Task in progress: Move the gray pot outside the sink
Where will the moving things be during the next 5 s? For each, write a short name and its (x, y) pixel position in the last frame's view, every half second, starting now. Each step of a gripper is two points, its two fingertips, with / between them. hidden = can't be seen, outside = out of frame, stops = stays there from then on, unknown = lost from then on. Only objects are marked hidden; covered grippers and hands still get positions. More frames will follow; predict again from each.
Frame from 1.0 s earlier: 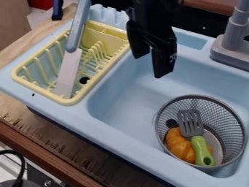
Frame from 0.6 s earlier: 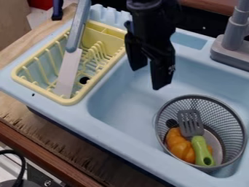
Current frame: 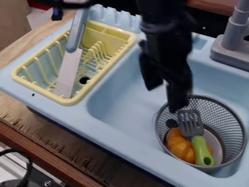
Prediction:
gray mesh pot: (200, 133) (200, 133) (195, 129) (183, 115) (169, 88) (168, 61) (175, 41) (181, 27) (181, 23) stops
orange toy croissant: (186, 146) (186, 146) (181, 141) (168, 127) (154, 100) (154, 74) (163, 57) (170, 44) (173, 40) stops
gray spatula with green handle: (196, 137) (196, 137) (191, 132) (178, 119) (164, 92) (163, 63) (170, 43) (178, 30) (179, 26) stops
black robot gripper: (154, 87)/(178, 109) (162, 106)/(186, 127) (159, 105)/(169, 114) (148, 91)/(153, 96) (132, 68)/(138, 73) (129, 44)/(135, 48) (136, 28)/(143, 31) (142, 19)/(149, 20) (143, 17)/(151, 17) (136, 16)/(152, 16) (125, 17)/(151, 20)

